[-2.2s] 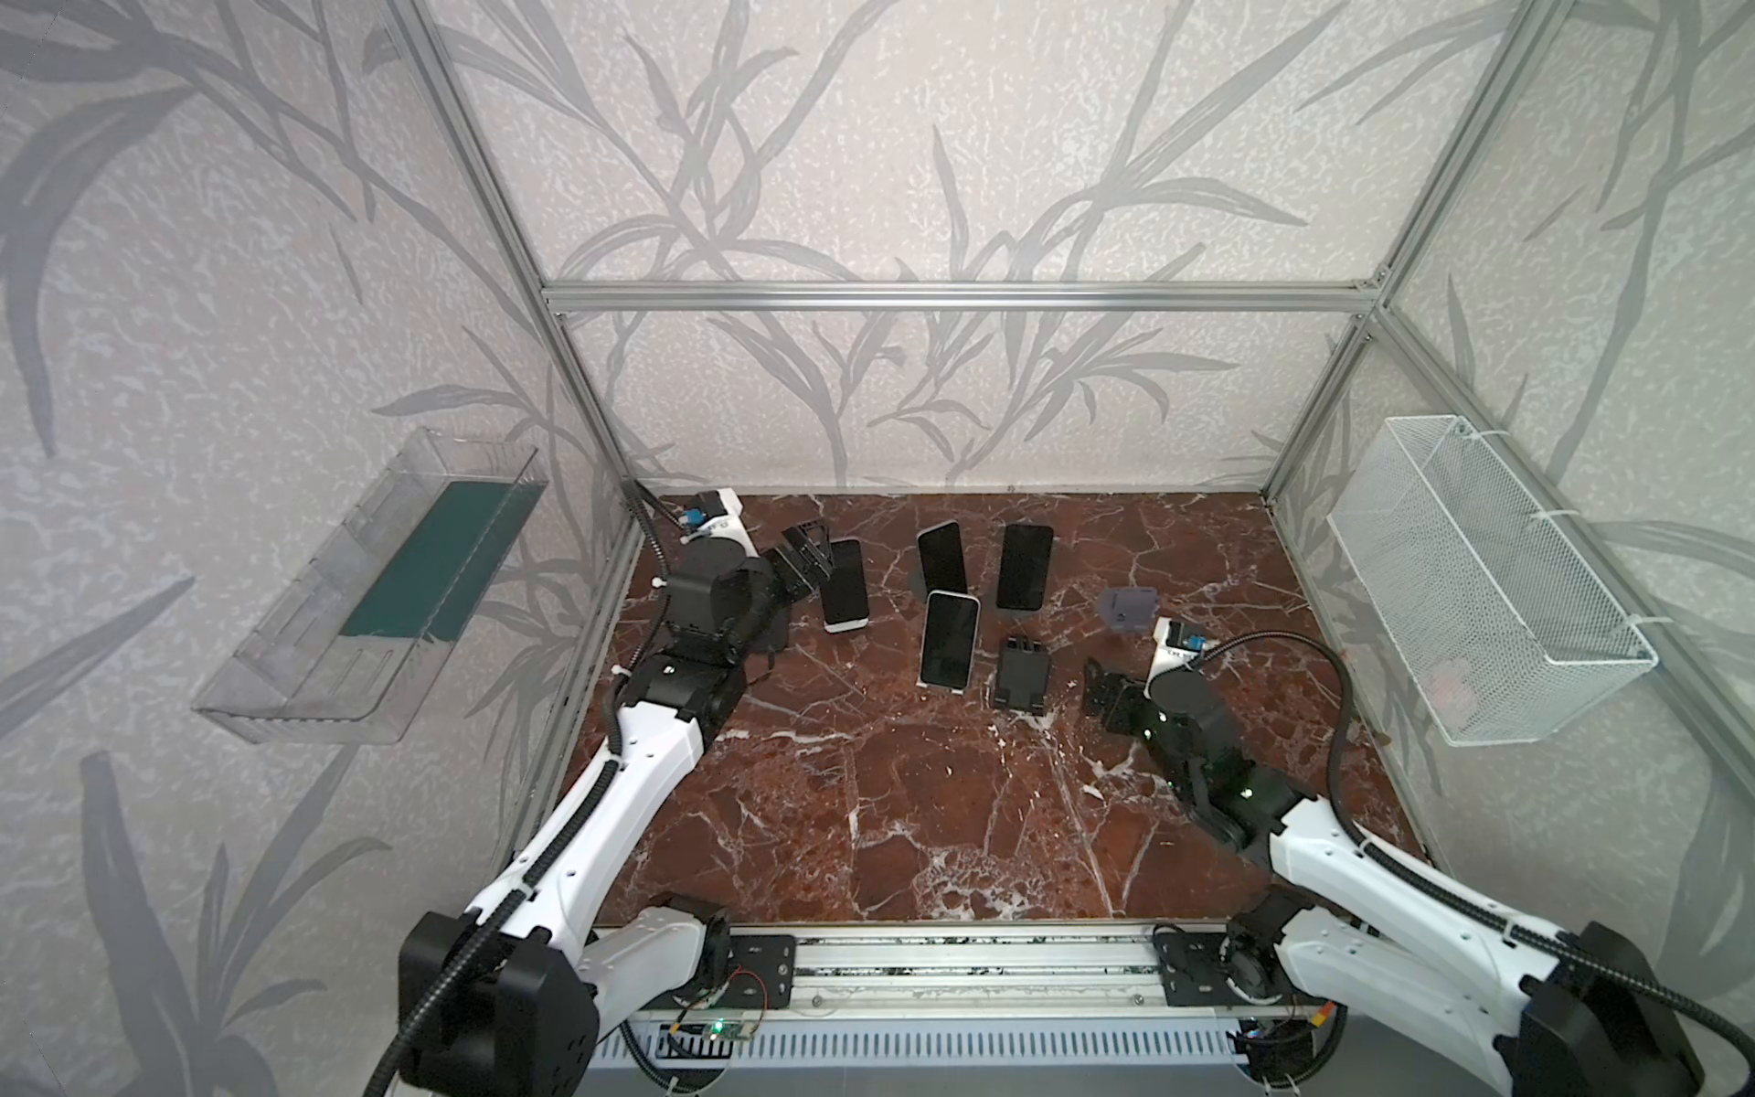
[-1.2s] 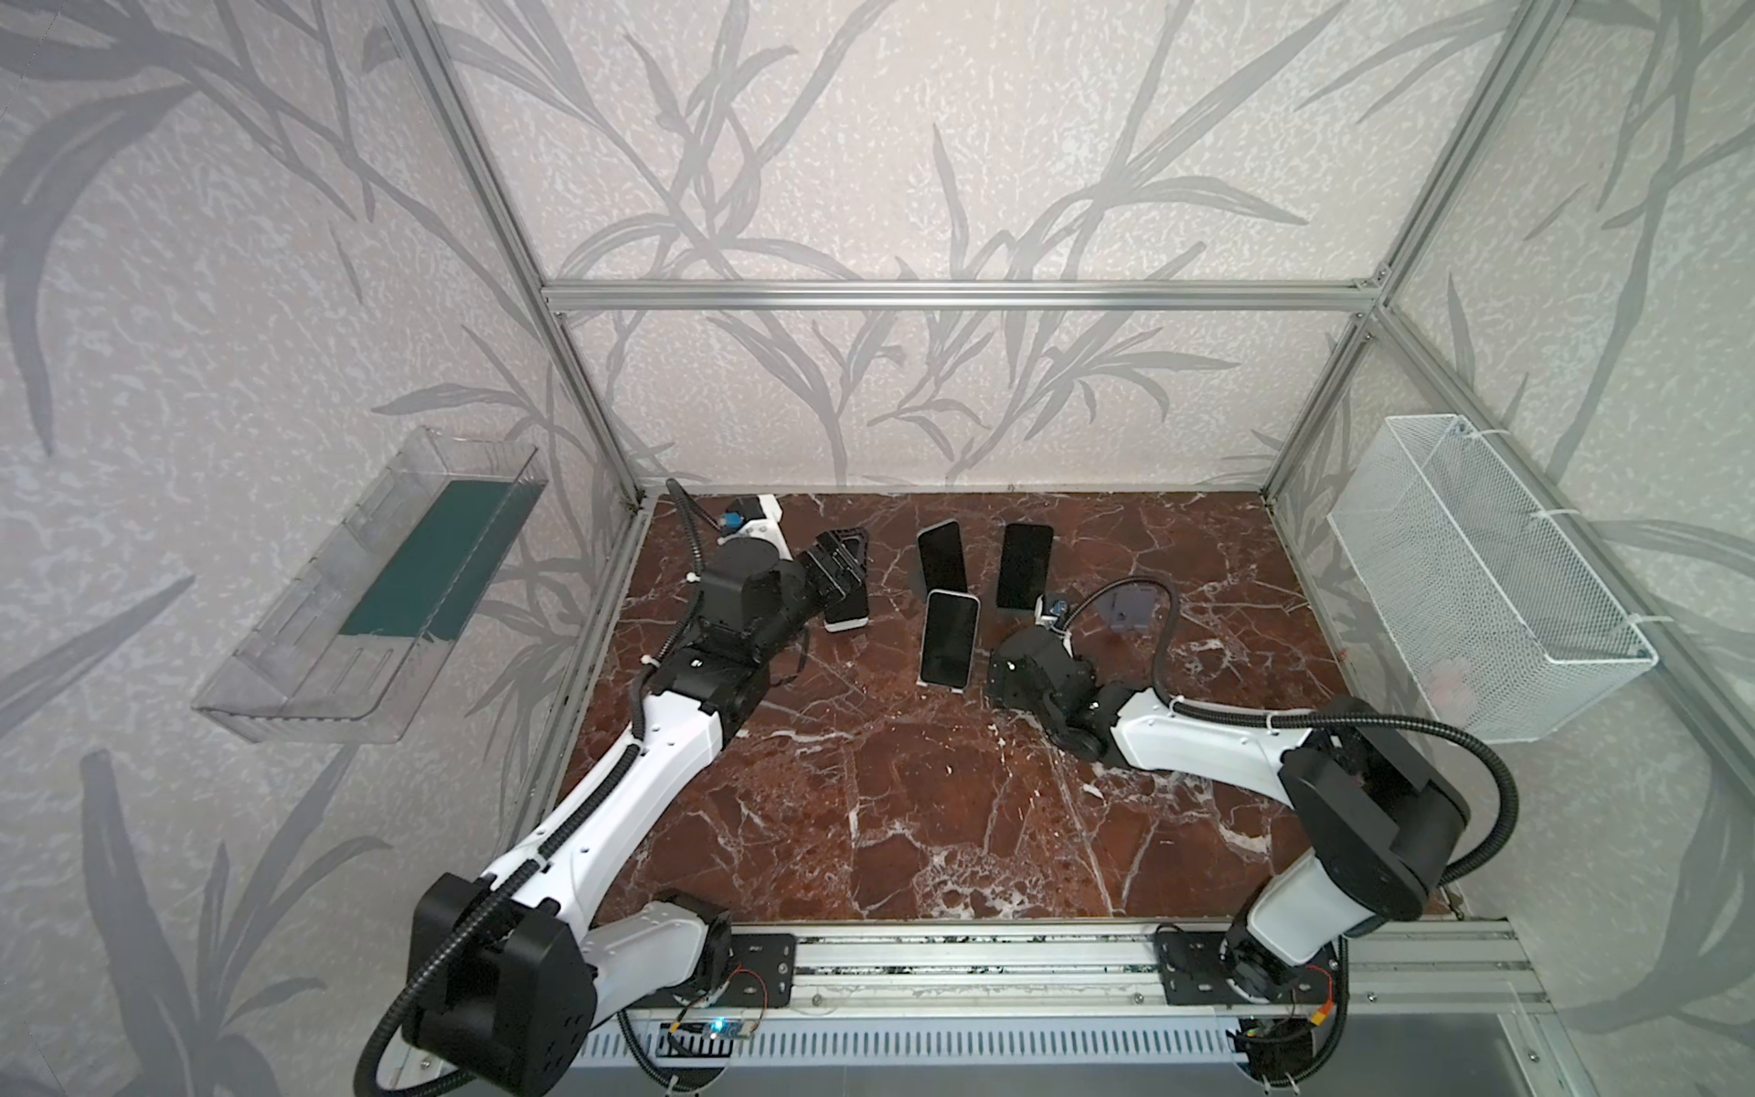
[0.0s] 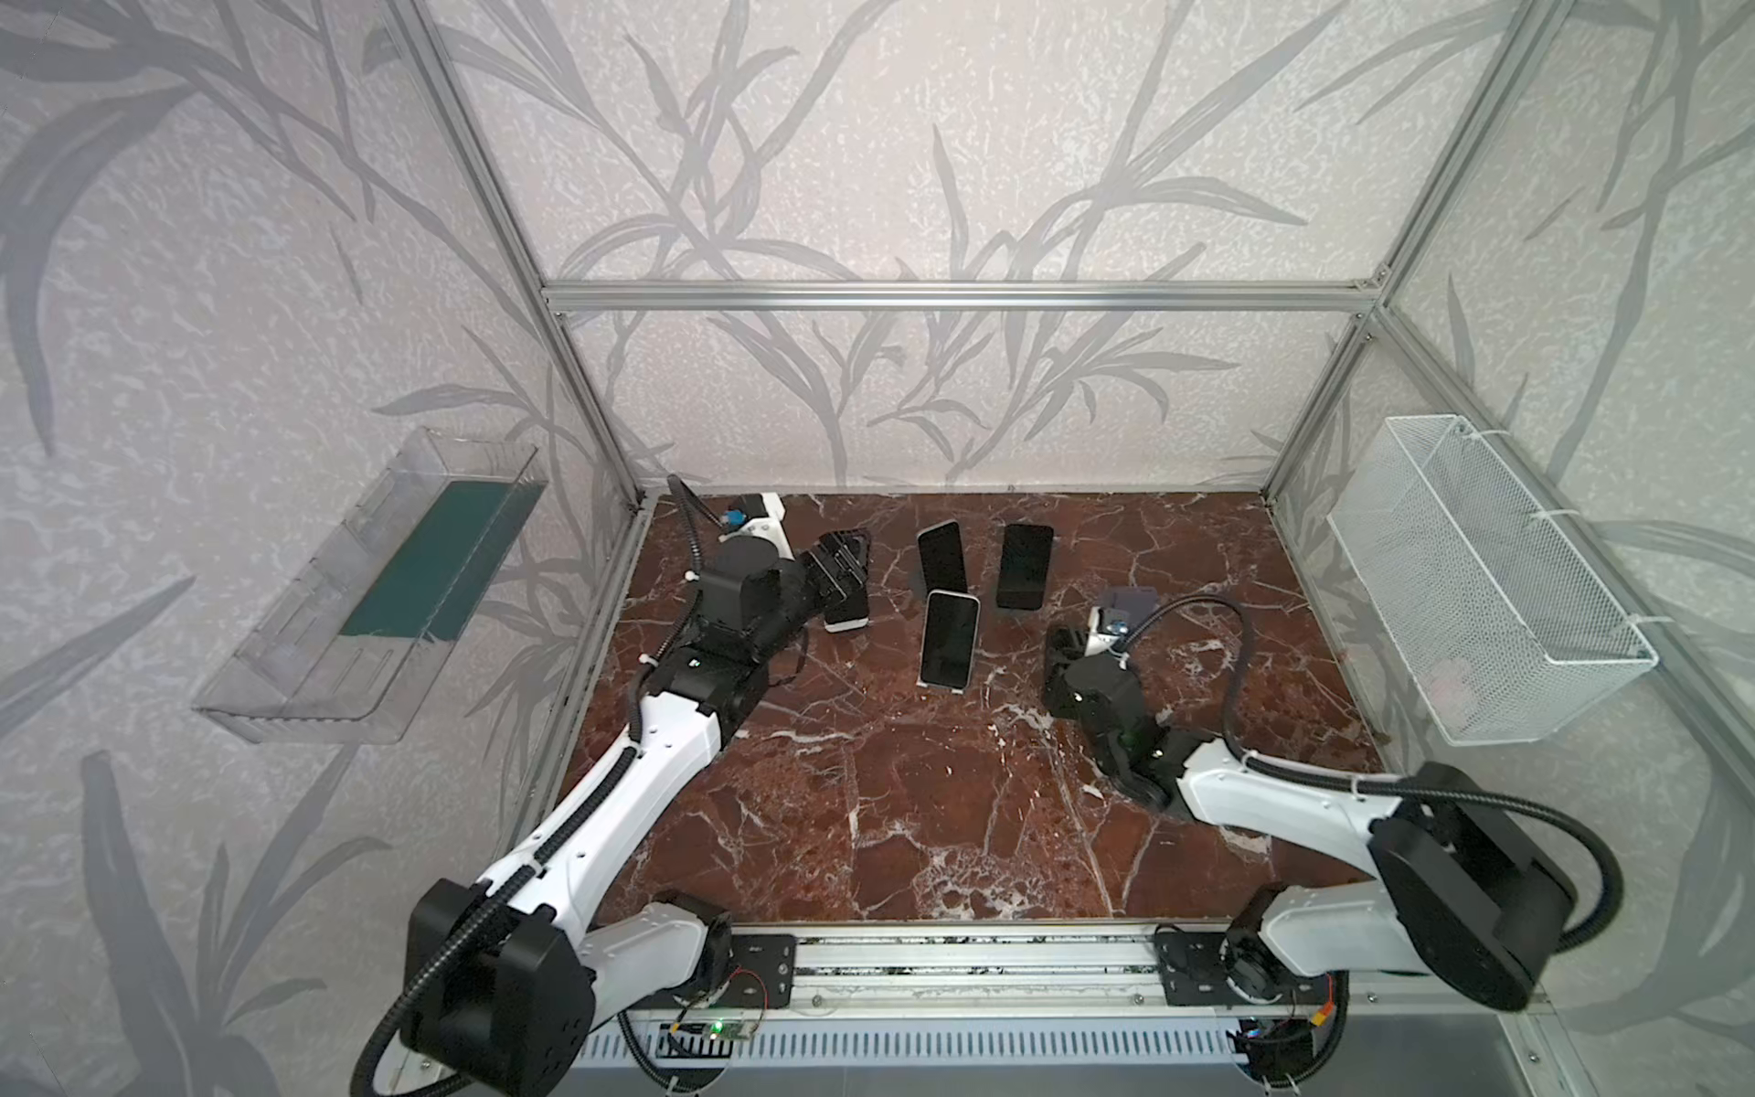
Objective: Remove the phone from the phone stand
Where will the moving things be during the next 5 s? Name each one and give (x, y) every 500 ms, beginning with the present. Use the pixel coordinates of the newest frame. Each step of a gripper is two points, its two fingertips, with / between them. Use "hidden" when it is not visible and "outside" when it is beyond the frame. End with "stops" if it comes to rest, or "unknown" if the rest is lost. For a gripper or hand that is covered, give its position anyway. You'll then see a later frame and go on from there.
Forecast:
black phone stand: (1064, 666) (1165, 678) (1152, 697) (1154, 697) (1154, 697) (1147, 690) stops
robot's left gripper: (830, 556)/(869, 534) (839, 565)/(878, 542) (855, 566)/(895, 547) (862, 573)/(903, 555) (876, 579)/(918, 562) (876, 584)/(919, 568) (878, 585)/(920, 569) (878, 586)/(924, 569) (927, 601)/(991, 610) (930, 620)/(996, 638) (922, 615)/(986, 633)
robot's right gripper: (1054, 650)/(1099, 656) (1157, 658)/(1201, 676) (1137, 666)/(1186, 683) (1135, 618)/(1195, 640) (1143, 652)/(1207, 676) (1135, 690)/(1178, 705) (1123, 678)/(1154, 688) (1120, 639)/(1173, 656) (1096, 645)/(1153, 649) (1117, 665)/(1178, 674) (1097, 672)/(1156, 678)

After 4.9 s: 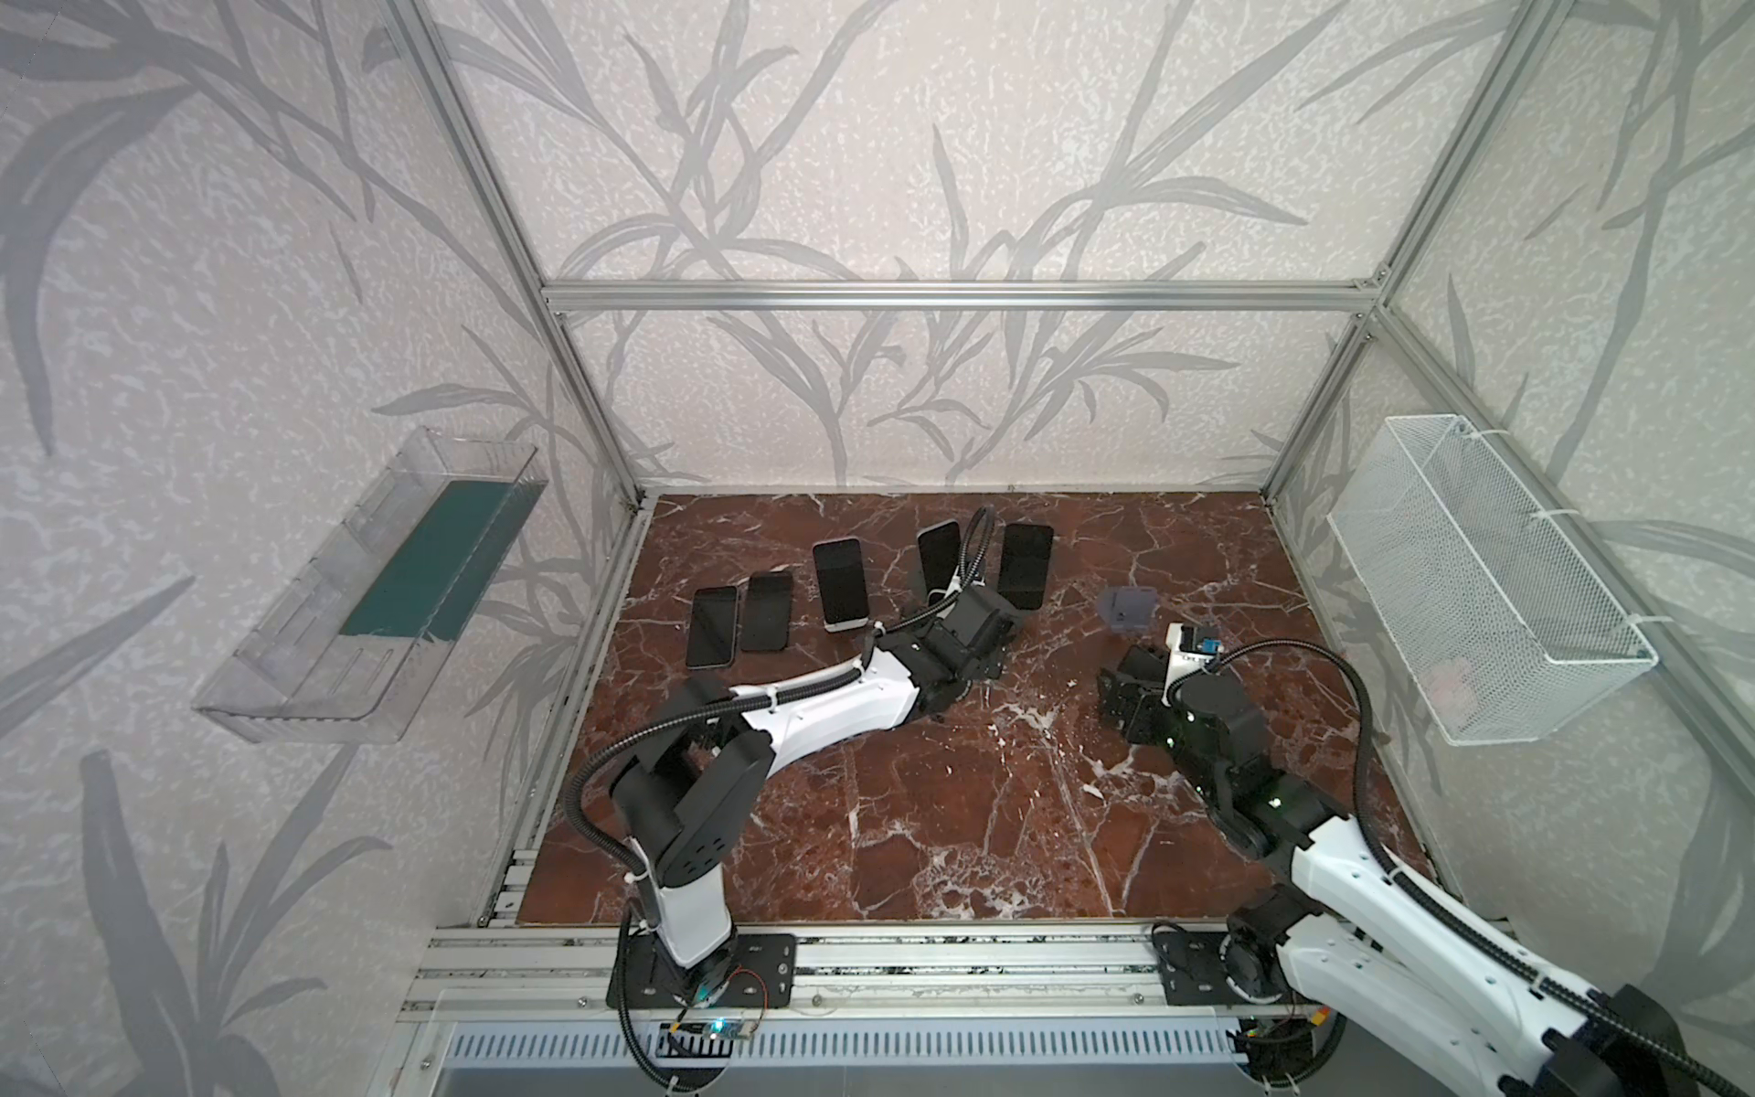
white-edged phone: hidden (949, 639) (949, 639) (943, 614) (912, 612) (856, 654) (803, 695) (795, 706) (794, 728) (787, 743) (790, 743)
robot's left gripper: (922, 614)/(987, 631) (917, 603)/(977, 615) (935, 611)/(980, 621) (944, 594)/(989, 604) (857, 565)/(906, 569) (795, 634)/(846, 638) (787, 659)/(836, 661) (779, 668)/(827, 670) (776, 699)/(823, 699) (769, 715)/(815, 712) (773, 720)/(819, 718)

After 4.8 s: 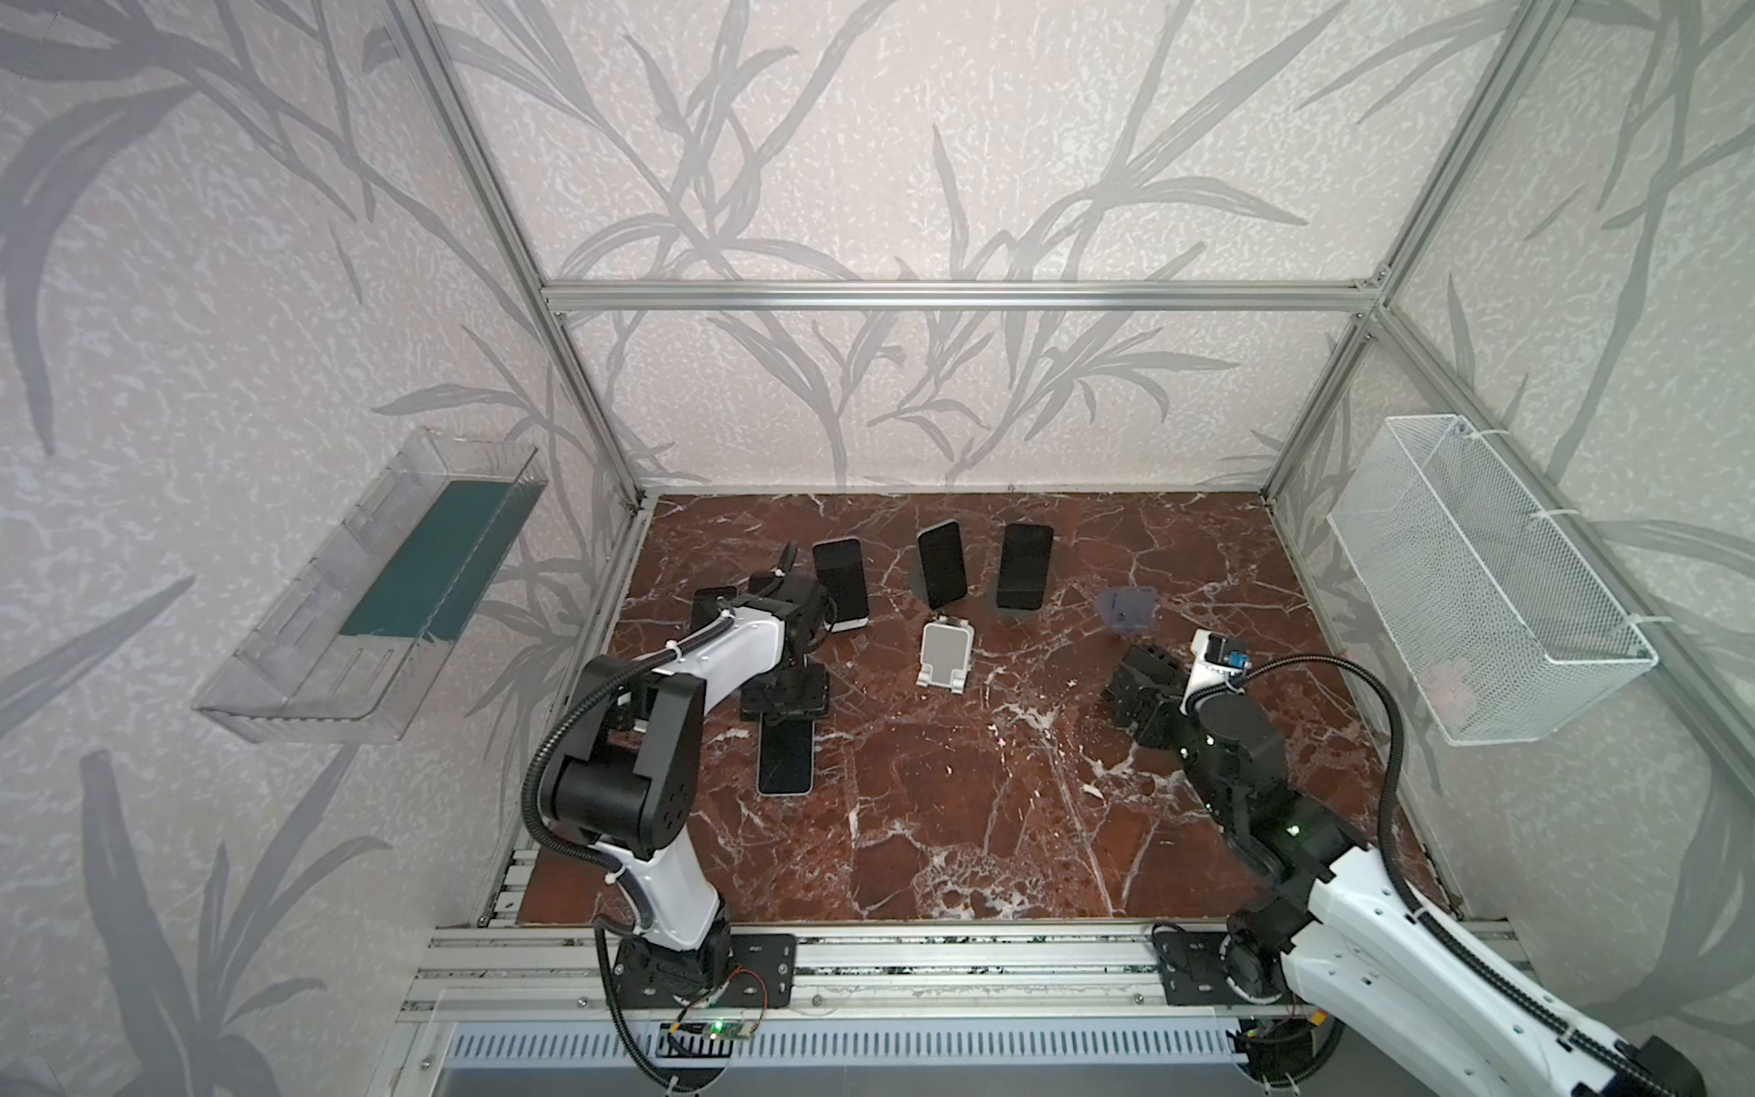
white phone stand: (946, 653) (946, 653) (946, 653) (946, 653) (946, 653) (946, 653) (946, 653) (945, 653) (944, 653) (961, 675) (968, 708)
robot's left gripper: (770, 718)/(816, 716) (777, 717)/(822, 715) (781, 708)/(828, 706) (776, 707)/(828, 704) (775, 636)/(829, 628) (773, 569)/(829, 551) (759, 587)/(806, 563) (761, 584)/(805, 558) (767, 582)/(810, 556) (771, 580)/(812, 554) (789, 576)/(826, 551)
robot's right gripper: (1117, 666)/(1177, 675) (1116, 667)/(1175, 677) (1115, 667)/(1175, 677) (1114, 667)/(1174, 677) (1086, 675)/(1148, 683) (1053, 679)/(1114, 681) (929, 640)/(993, 637) (921, 647)/(984, 651) (918, 631)/(971, 633) (940, 655)/(980, 650) (943, 686)/(983, 674)

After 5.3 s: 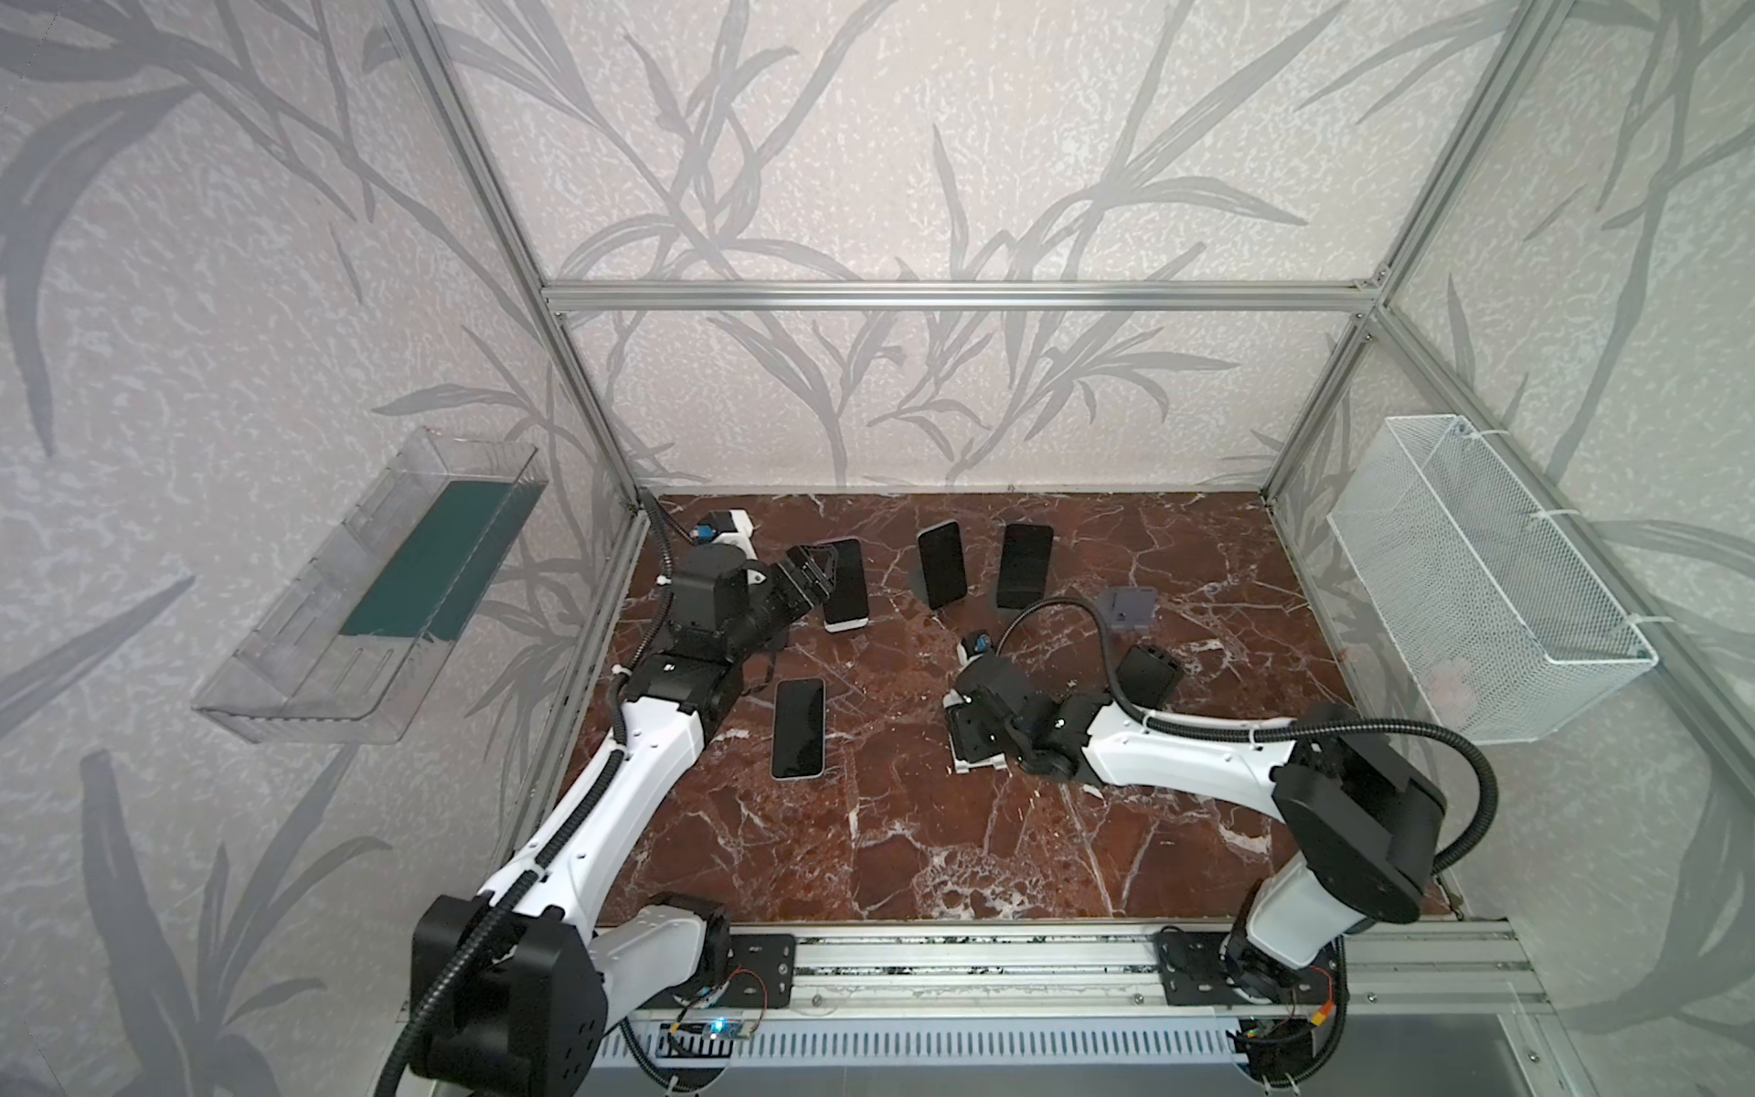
black phone: (842, 581) (842, 581) (842, 581) (842, 581) (842, 581) (842, 581) (842, 581) (844, 581) (856, 603) (868, 668) (864, 717)
robot's left gripper: (795, 577)/(832, 551) (777, 577)/(821, 550) (769, 591)/(822, 561) (810, 550)/(874, 537) (809, 548)/(863, 547) (817, 542)/(860, 538) (820, 545)/(864, 542) (821, 548)/(866, 545) (824, 558)/(872, 557) (839, 630)/(889, 637) (846, 673)/(895, 681)
robot's right gripper: (947, 720)/(987, 707) (933, 701)/(993, 672) (992, 689)/(1058, 662) (1032, 696)/(1097, 683) (1050, 678)/(1117, 675) (1055, 676)/(1122, 673) (1060, 671)/(1126, 669) (1049, 680)/(1115, 675) stops

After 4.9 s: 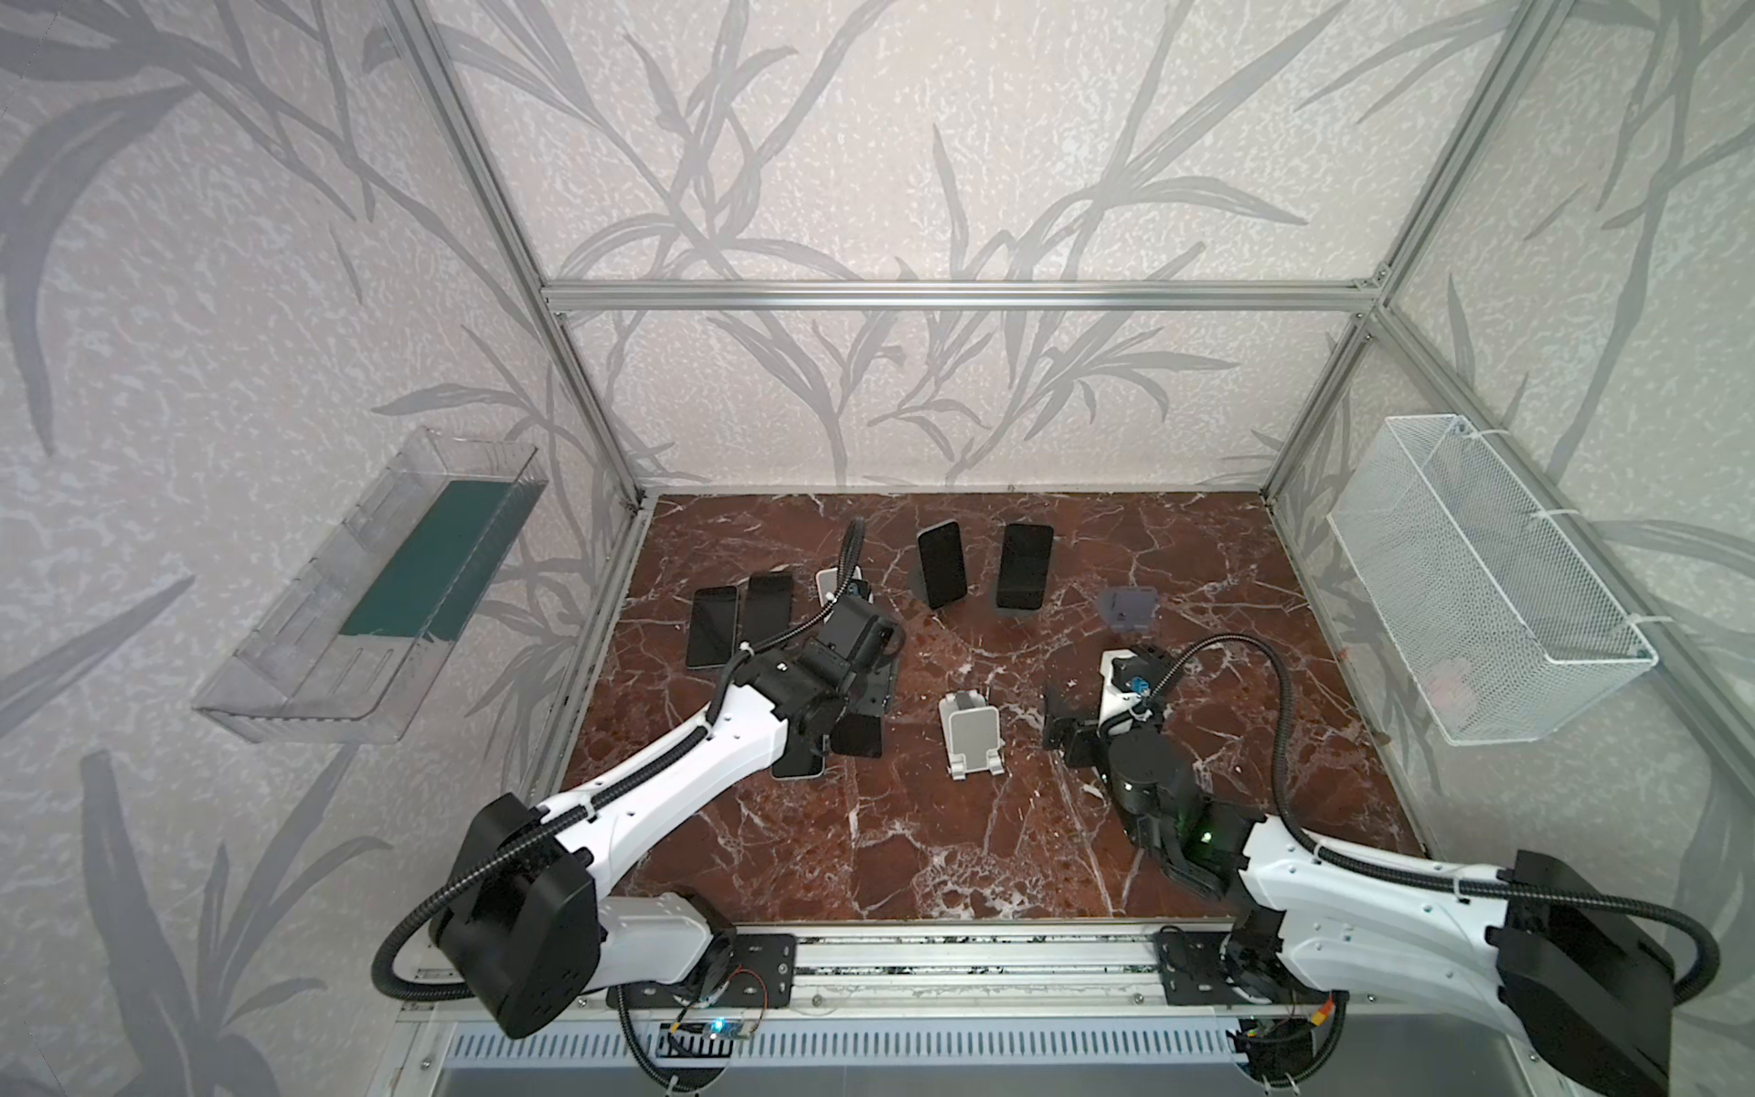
black phone: (858, 710) (874, 736) (871, 762) (871, 769) (871, 759) (864, 744) (866, 739) stops
robot's left gripper: (837, 667)/(886, 674) (853, 694)/(903, 700) (855, 712)/(904, 718) (860, 708)/(907, 715) (856, 702)/(901, 706) (843, 692)/(888, 694) (843, 690)/(887, 692) (848, 684)/(892, 685) (848, 679)/(892, 682) (846, 681)/(893, 684) (844, 661)/(899, 666)

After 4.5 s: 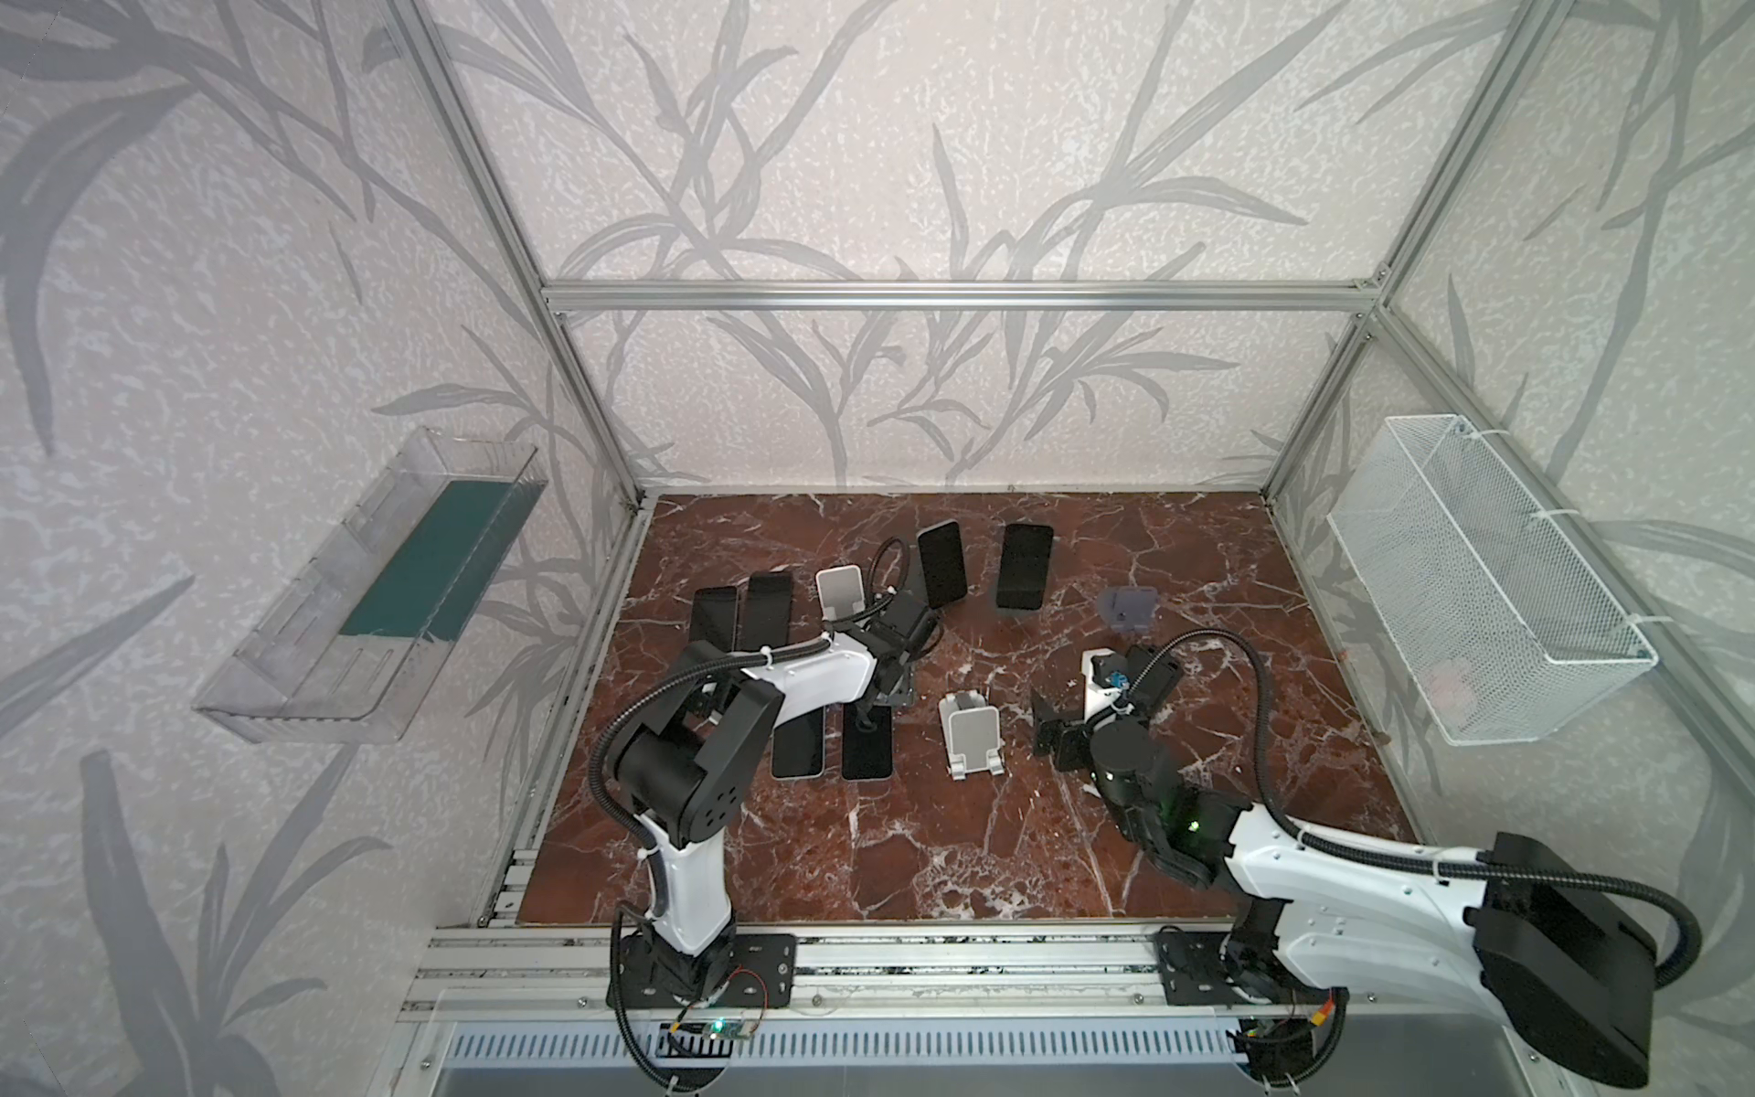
white phone stand: (971, 732) (971, 732) (971, 732) (999, 710) (1034, 681) (1069, 653) stops
robot's left gripper: (846, 681)/(894, 684) (845, 651)/(901, 655) (778, 559)/(851, 544) (777, 558)/(847, 538) (785, 557)/(854, 538) (801, 563)/(865, 544) (816, 574)/(877, 558) (846, 566)/(913, 556) (906, 530)/(969, 514) (920, 526)/(978, 508) (918, 543)/(974, 531)
robot's right gripper: (1035, 690)/(1101, 681) (1029, 687)/(1097, 676) (938, 679)/(999, 659) (944, 713)/(996, 705) (960, 697)/(1003, 689) (1051, 628)/(1093, 630) (1051, 629)/(1106, 631) (1060, 649)/(1118, 649) (1087, 668)/(1145, 675) stops

